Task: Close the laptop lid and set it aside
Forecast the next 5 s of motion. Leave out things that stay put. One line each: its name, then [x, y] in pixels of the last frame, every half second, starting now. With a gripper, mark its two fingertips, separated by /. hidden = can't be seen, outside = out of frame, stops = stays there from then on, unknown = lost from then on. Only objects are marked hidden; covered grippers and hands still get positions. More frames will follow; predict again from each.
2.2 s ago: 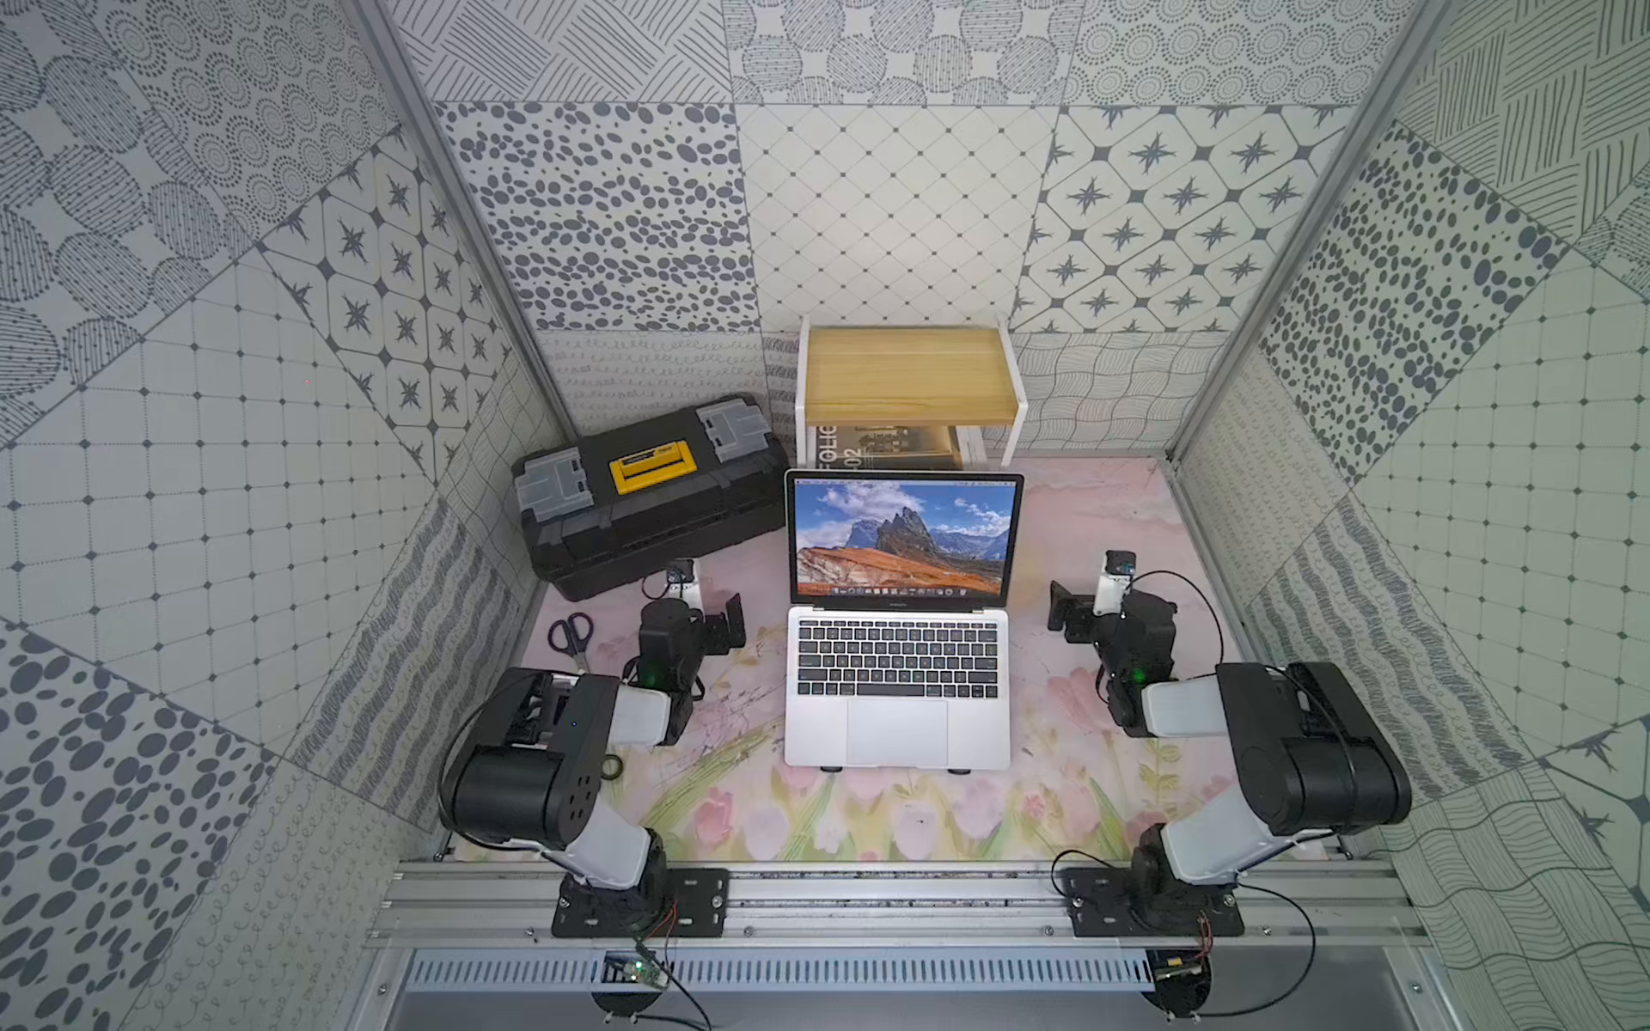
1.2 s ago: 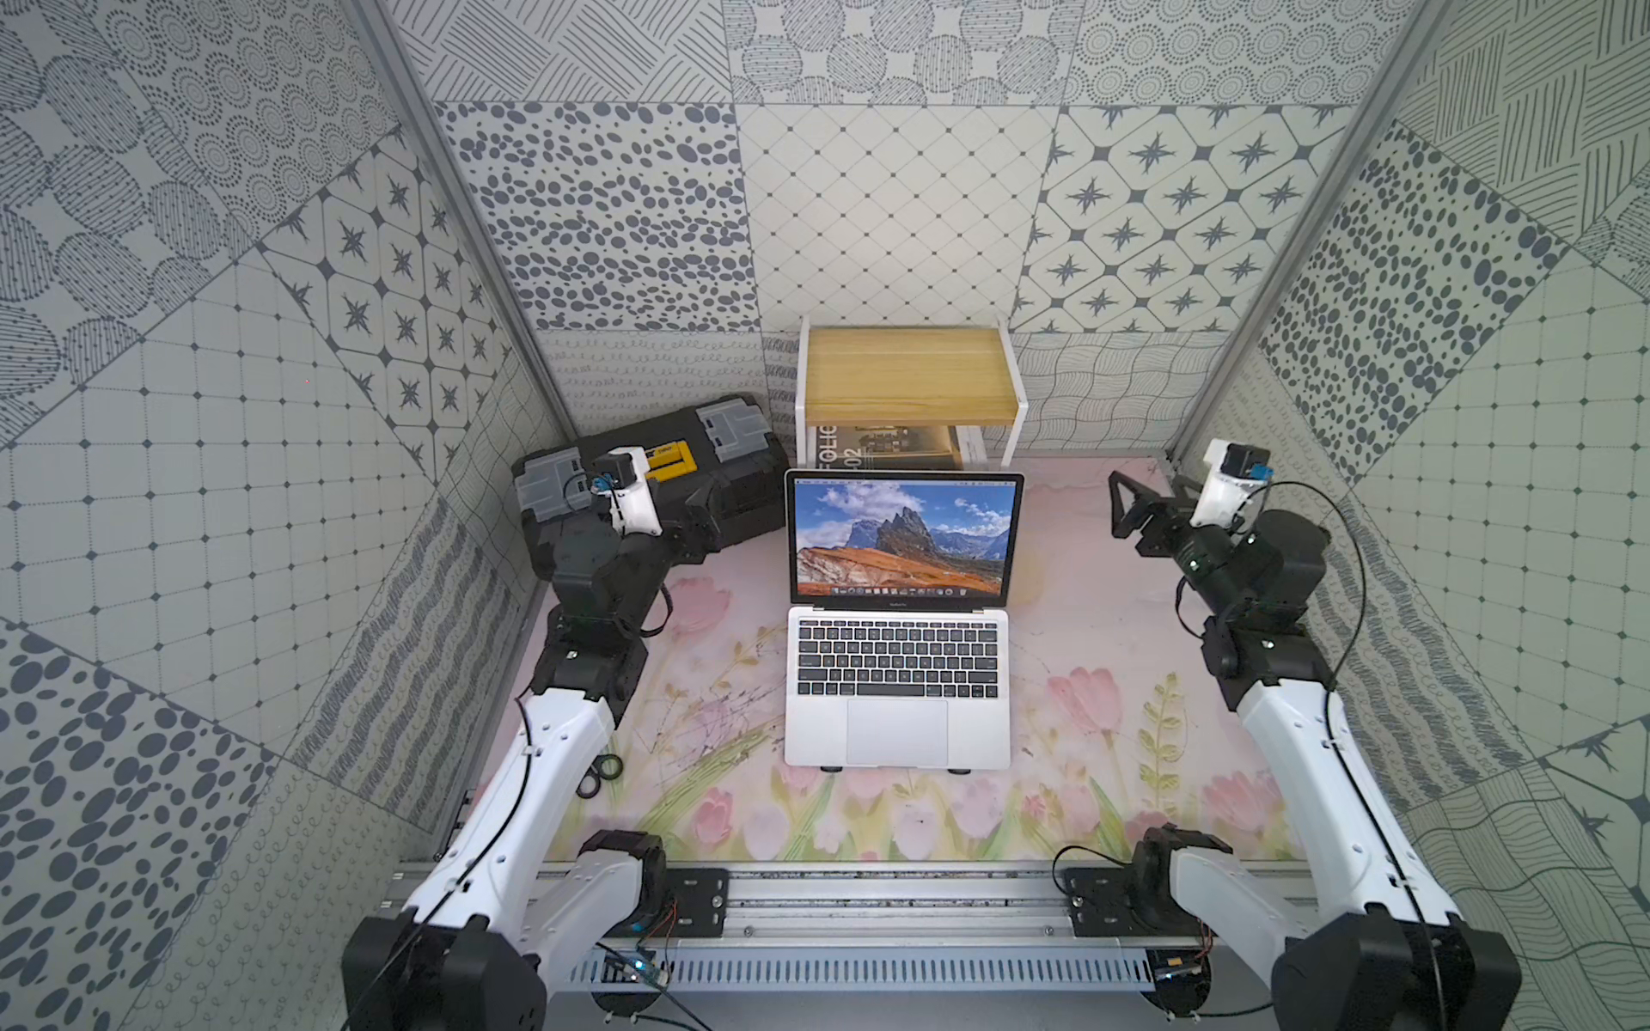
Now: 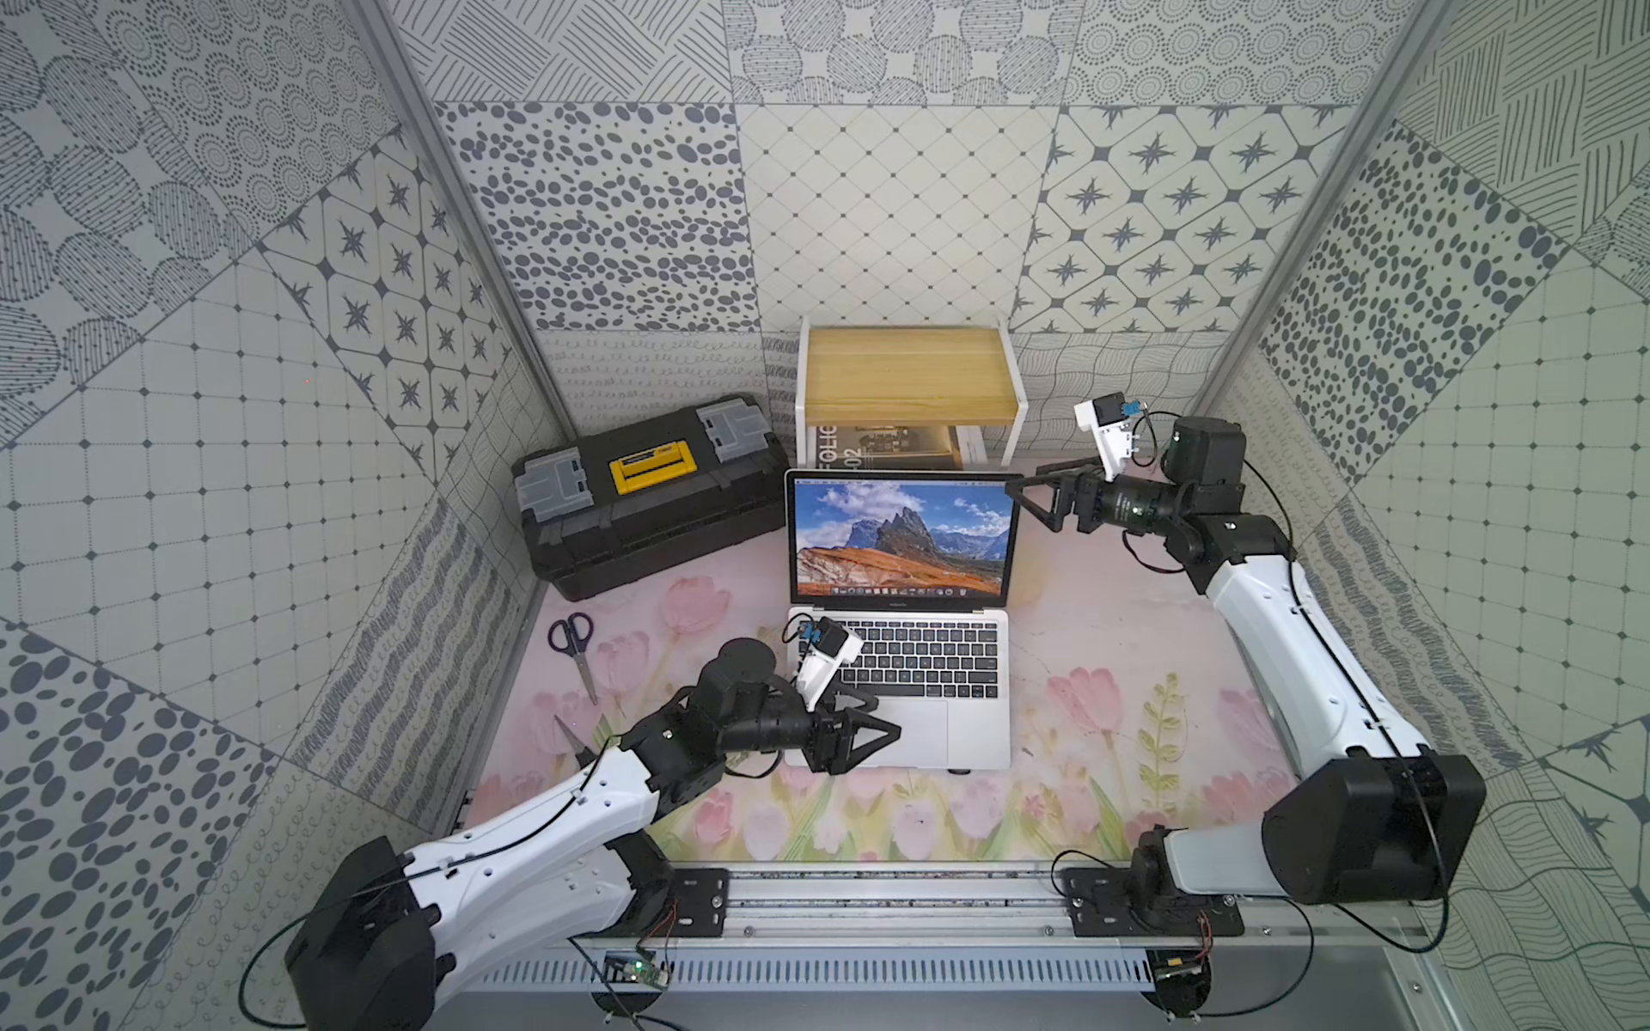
robot's left gripper: [878, 700]/[898, 730] [876, 714]/[899, 738] [872, 723]/[896, 741] [876, 732]/[899, 745] stops
robot's right gripper: [1006, 487]/[1036, 474] [938, 490]/[970, 440] [904, 509]/[929, 456] [905, 524]/[924, 472] [899, 523]/[915, 464] [893, 517]/[909, 457] [890, 521]/[904, 464] [891, 522]/[900, 480] [890, 540]/[897, 497] [886, 543]/[894, 498] [880, 557]/[887, 510]

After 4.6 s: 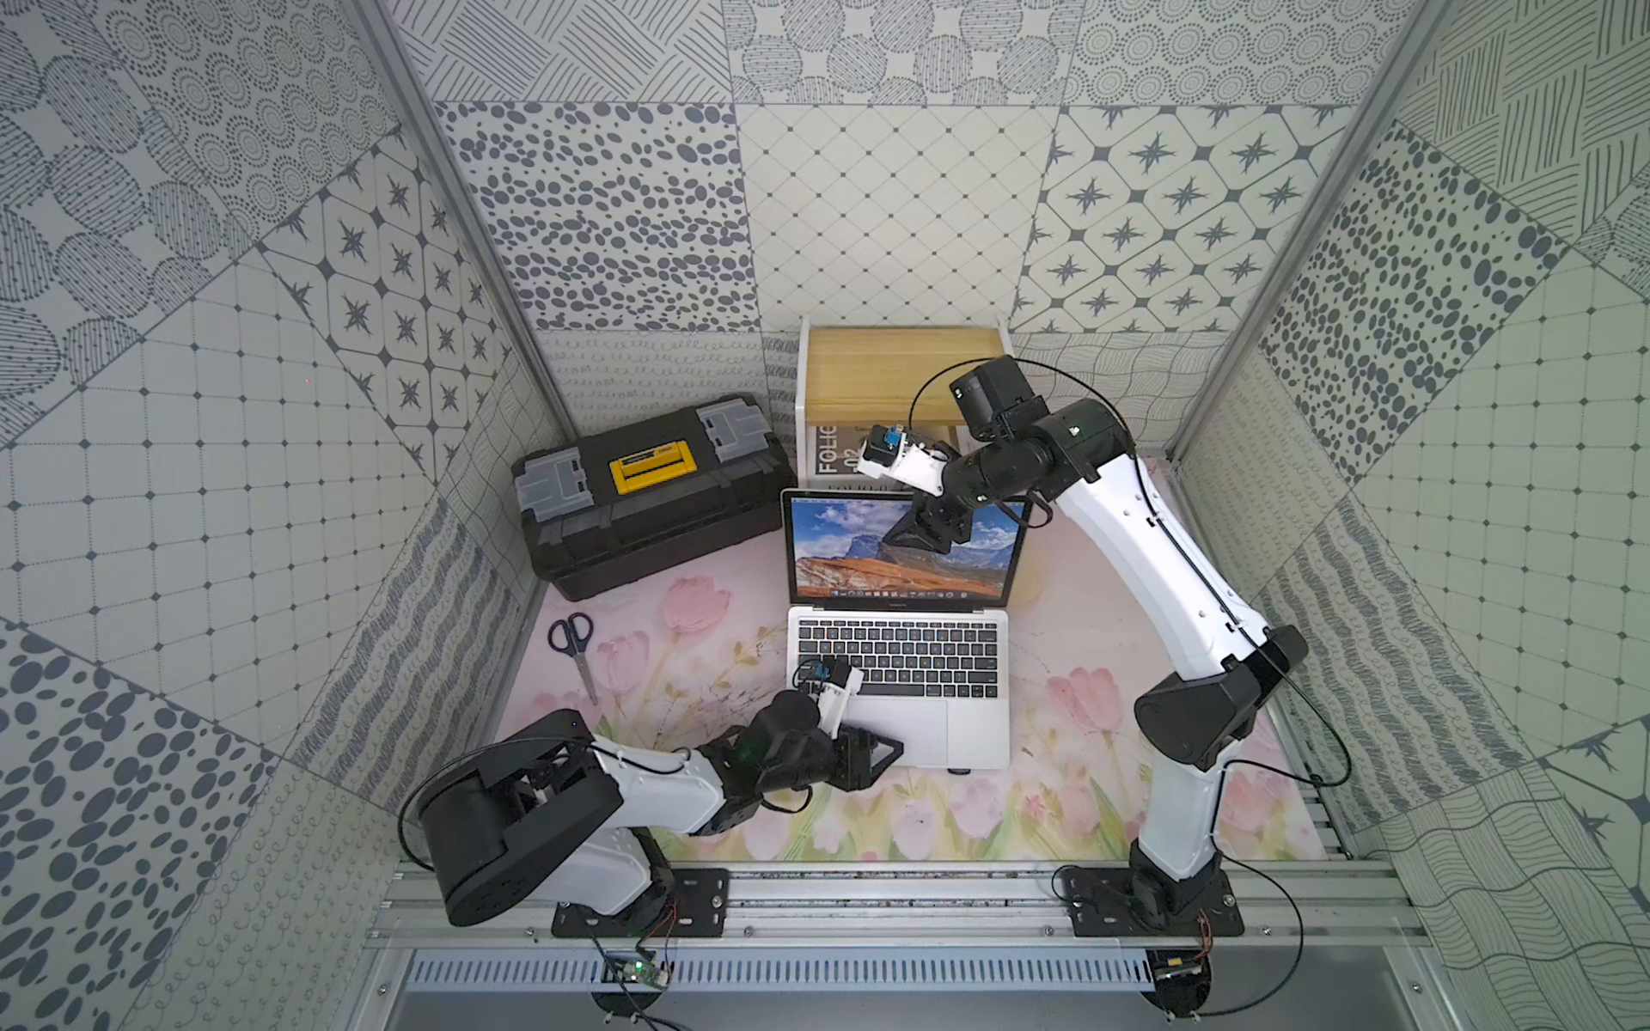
silver laptop: [900, 626] [900, 633] [900, 638] [900, 642] [900, 648] [900, 657] [900, 662] [900, 662] [900, 662] [900, 679] [900, 684]
robot's right gripper: [886, 543]/[894, 498] [879, 563]/[886, 516] [879, 578]/[885, 529] [877, 590]/[885, 535] [875, 605]/[886, 546] [875, 622]/[886, 563] [875, 646]/[887, 585] [874, 632]/[895, 564] [872, 628]/[889, 569] [873, 653]/[888, 596] [867, 685]/[881, 630]

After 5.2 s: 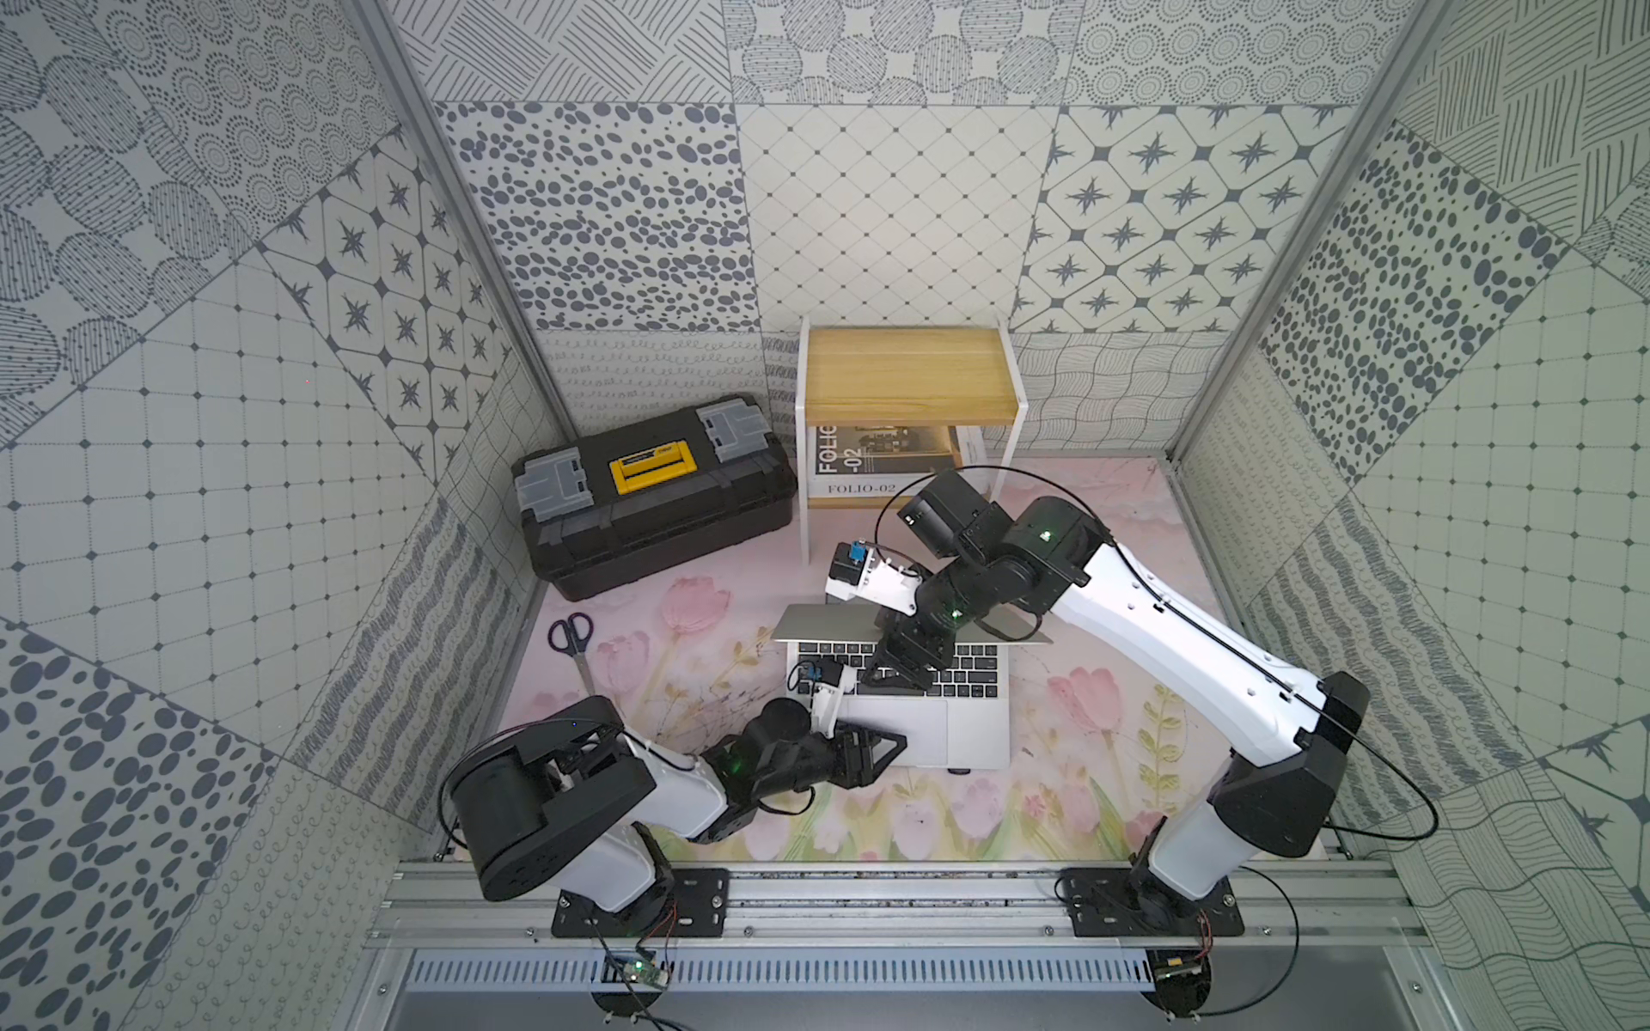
robot's left gripper: [880, 730]/[904, 739] [822, 692]/[851, 697] [739, 672]/[771, 664] [714, 620]/[750, 609] [742, 593]/[777, 588] [812, 622]/[844, 630] [824, 638]/[853, 650] stops
robot's right gripper: [866, 684]/[880, 629] [865, 682]/[879, 628] [865, 685]/[879, 631] [865, 701]/[879, 646] [856, 713]/[870, 658] [851, 718]/[866, 663] [858, 726]/[878, 667] [941, 623]/[993, 583] [987, 646]/[1046, 649] [981, 671]/[1033, 671] [986, 664]/[1044, 664]

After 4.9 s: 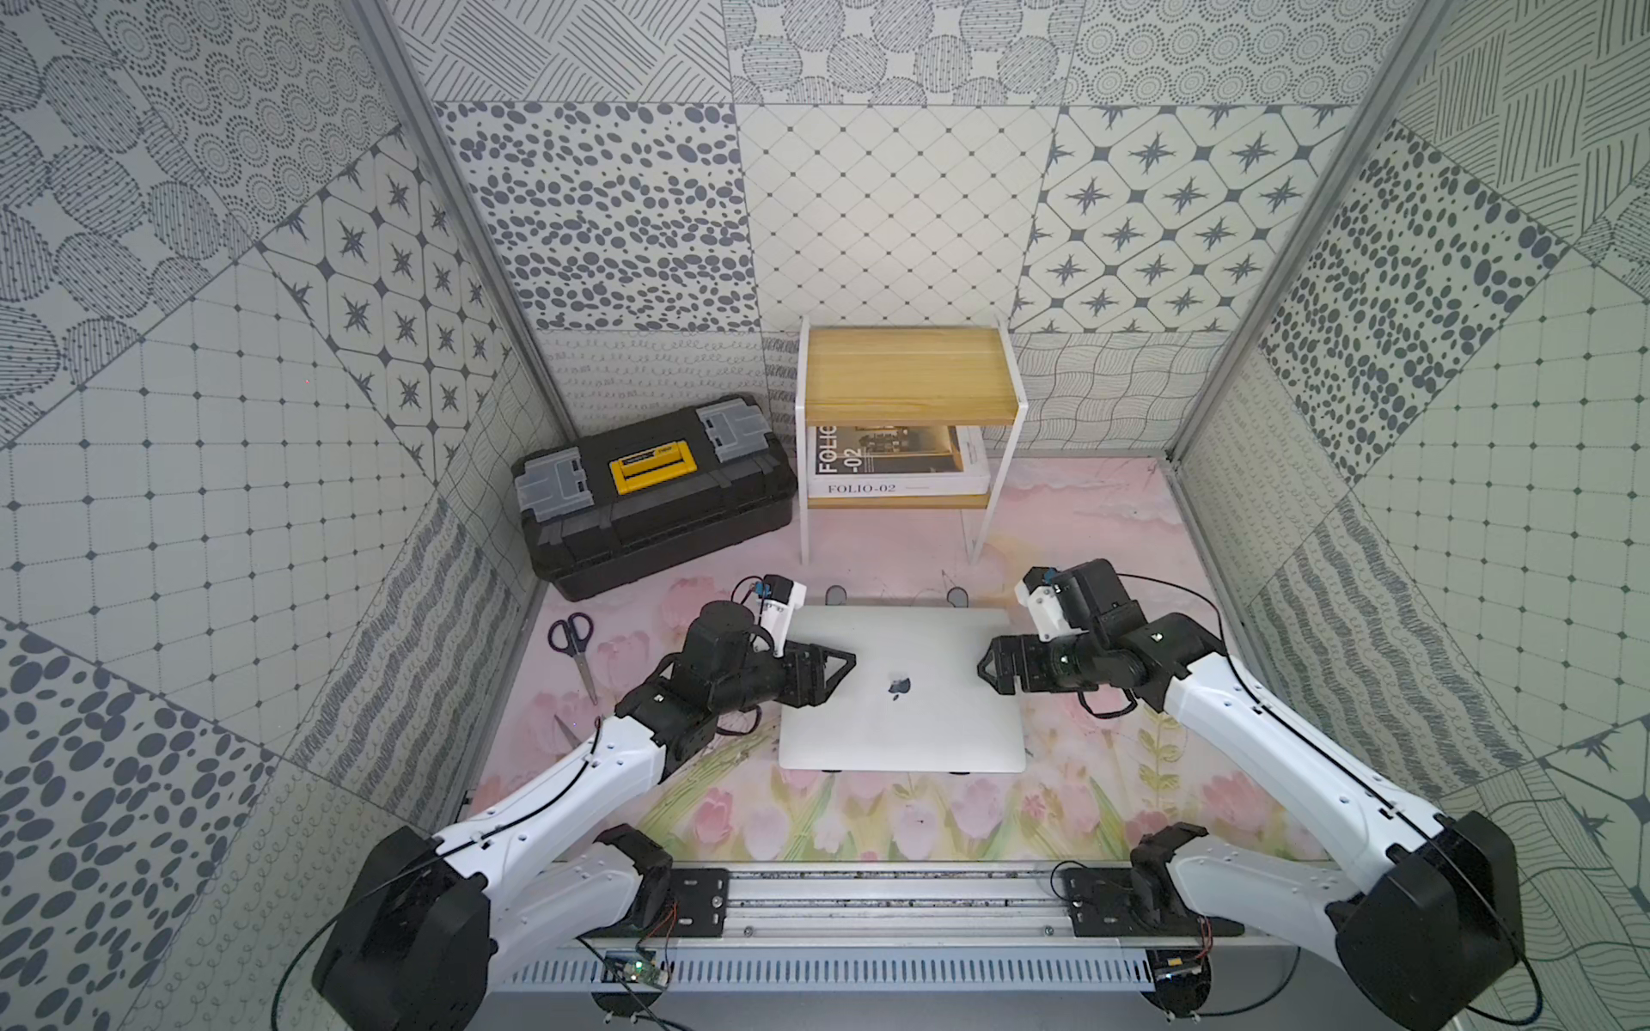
silver laptop: [900, 686] [900, 686] [900, 688] [897, 688] [897, 688] [897, 688] [900, 685] [903, 677] [904, 667] [908, 647] [910, 644]
robot's left gripper: [819, 648]/[852, 658] [792, 647]/[827, 652] [790, 667]/[820, 670] [781, 688]/[813, 688] [788, 701]/[813, 694] [808, 699]/[824, 693] [816, 697]/[825, 693] [818, 682]/[824, 680] [816, 674]/[822, 672] [815, 654]/[821, 651] [812, 652]/[818, 647]
robot's right gripper: [980, 670]/[1038, 669] [1000, 647]/[1052, 655] [980, 681]/[1027, 683] [982, 672]/[1031, 674] [978, 669]/[1016, 681] [964, 682]/[989, 692] [970, 670]/[987, 677] [973, 666]/[986, 675] [978, 660]/[984, 668] [977, 626]/[983, 640] [988, 623]/[992, 639]

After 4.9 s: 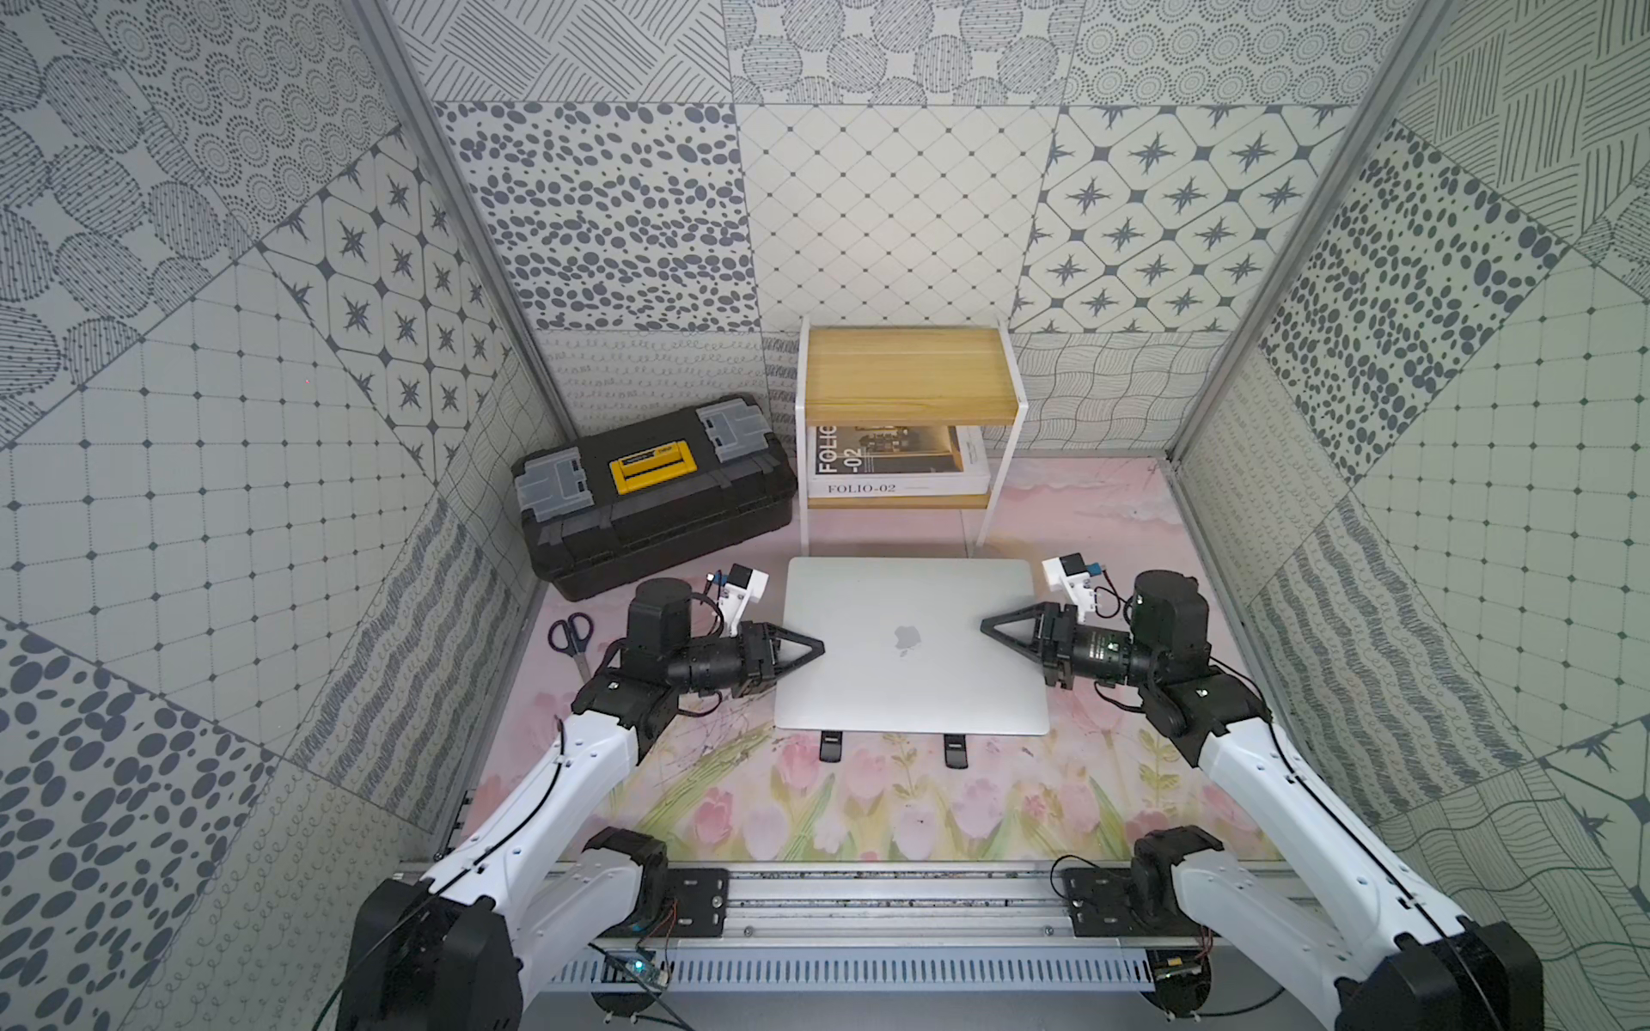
silver laptop: [910, 644] [910, 642] [912, 586] [918, 502] [929, 389] [928, 326] [912, 325] [903, 333] stops
robot's left gripper: [813, 652]/[819, 648] [811, 650]/[817, 646] [812, 608]/[817, 603] [814, 534]/[821, 526] [829, 397]/[839, 385] [841, 330]/[851, 316] [824, 340]/[836, 324] [810, 352]/[823, 337] [803, 360]/[817, 349] [799, 381]/[813, 368] [798, 380]/[812, 368]
robot's right gripper: [984, 624]/[989, 640] [992, 624]/[995, 636] [999, 568]/[999, 575] [1011, 490]/[1010, 497] [1029, 363]/[1028, 372] [1015, 296]/[1013, 304] [997, 305]/[996, 315] [987, 323]/[986, 332] stops

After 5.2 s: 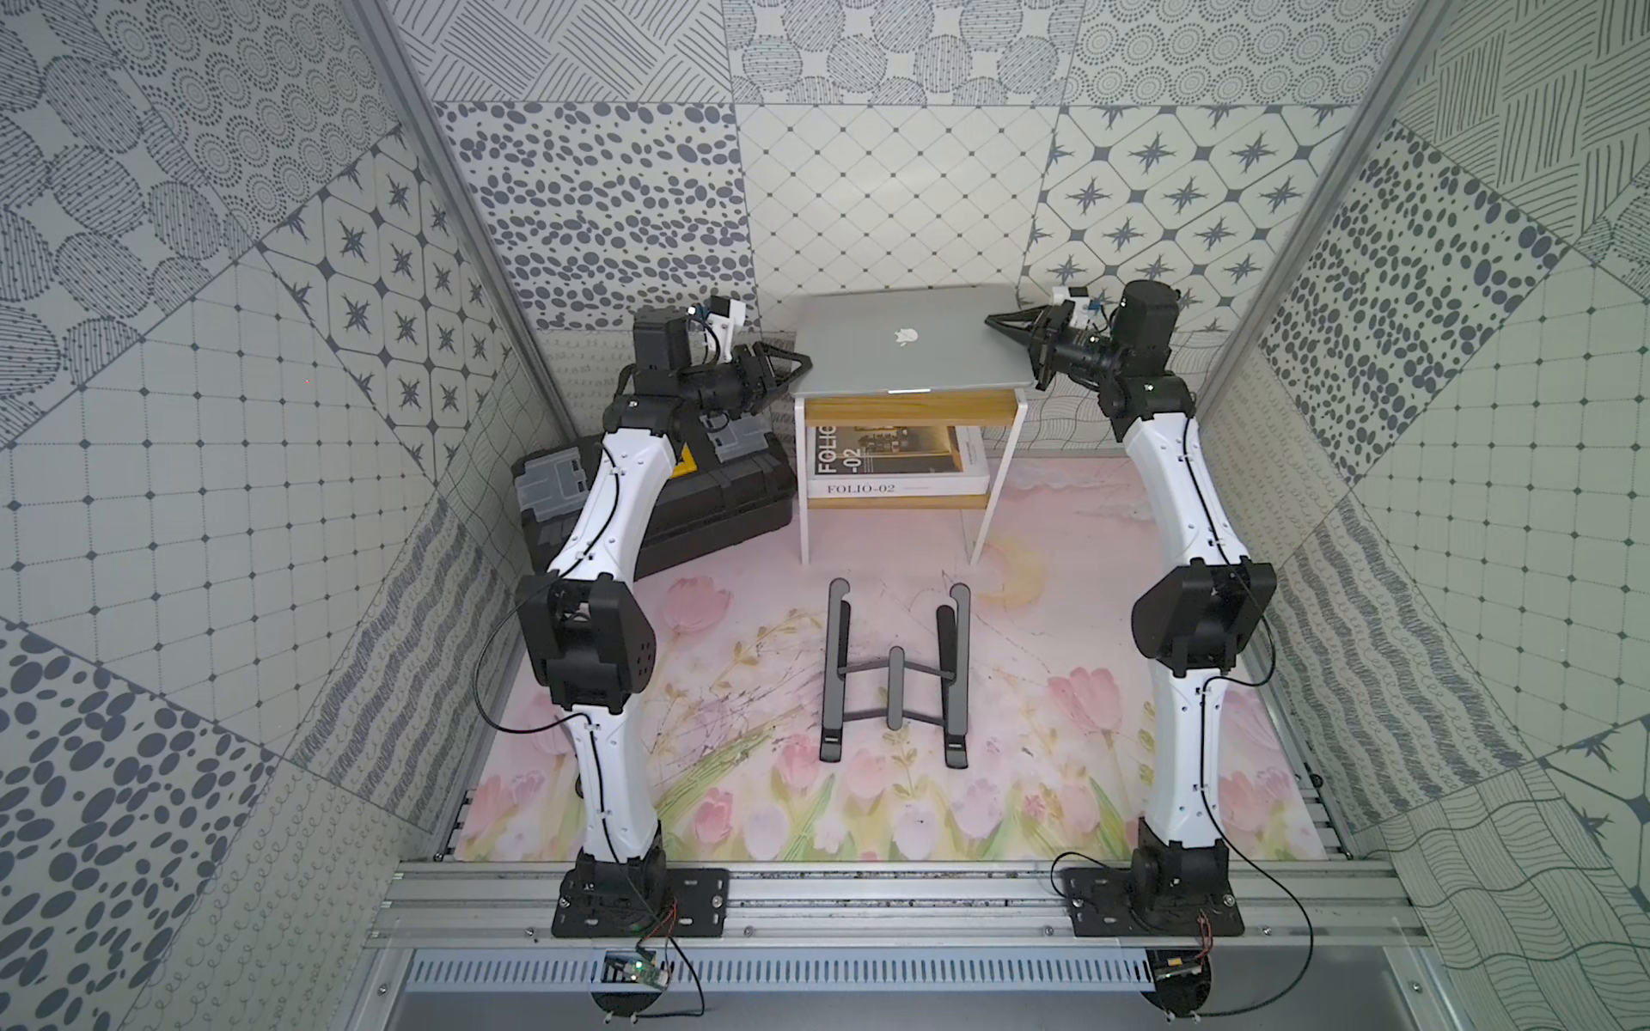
robot's left gripper: [798, 379]/[812, 368] [799, 377]/[812, 368] [800, 377]/[812, 368] [802, 377]/[813, 369] [802, 377]/[813, 369] [801, 378]/[813, 370] [801, 379]/[813, 370] [771, 377]/[793, 356] [739, 336]/[779, 332] [709, 491]/[773, 528] [675, 587]/[741, 601]
robot's right gripper: [987, 316]/[985, 333] [990, 305]/[993, 331] [986, 314]/[1000, 336] [980, 316]/[1006, 330] [977, 317]/[1010, 331] [976, 320]/[1012, 334] [970, 315]/[1016, 319] [979, 300]/[1027, 300] [996, 310]/[1053, 303] [1008, 530]/[1070, 502] [1051, 581]/[1123, 572]

